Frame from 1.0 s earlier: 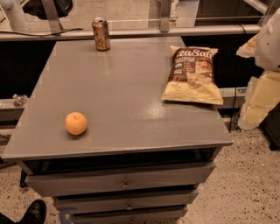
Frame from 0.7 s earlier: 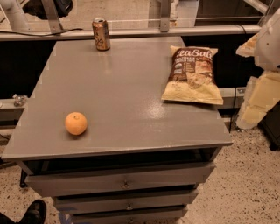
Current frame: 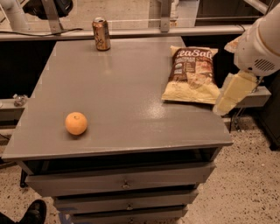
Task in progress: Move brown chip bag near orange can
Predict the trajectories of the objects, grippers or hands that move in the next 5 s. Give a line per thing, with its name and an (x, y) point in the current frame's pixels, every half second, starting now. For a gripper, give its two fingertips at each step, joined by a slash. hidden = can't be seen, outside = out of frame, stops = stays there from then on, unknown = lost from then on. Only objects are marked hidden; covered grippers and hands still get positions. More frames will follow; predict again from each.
brown chip bag: (193, 75) (193, 75) (193, 75) (193, 74) (193, 72) (194, 69) (195, 66) (182, 62) (170, 59) (157, 51) (156, 48)
robot gripper: (217, 112)/(226, 48) (204, 104)/(217, 48) (194, 101)/(210, 52) (190, 98)/(204, 55) (187, 94)/(199, 60) (190, 89)/(197, 65) (192, 84)/(195, 70) (184, 77)/(186, 65) (175, 70)/(178, 59) (166, 63)/(169, 52) (164, 60)/(167, 49)

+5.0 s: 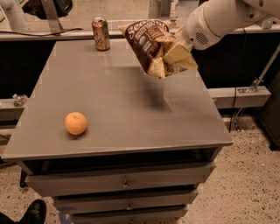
brown chip bag: (156, 48) (155, 39) (152, 36) (147, 35) (143, 34) (135, 35) (129, 38) (127, 39) (125, 40) stops
robot gripper: (164, 60)/(167, 49) (162, 50)/(164, 40) (157, 45)/(158, 36) (150, 43)/(152, 34) (144, 40)/(145, 32) (136, 42)/(137, 33) (129, 43)/(131, 35) (127, 46)/(129, 33) (124, 49)/(127, 31) (132, 48)/(137, 28) (140, 48)/(147, 25)

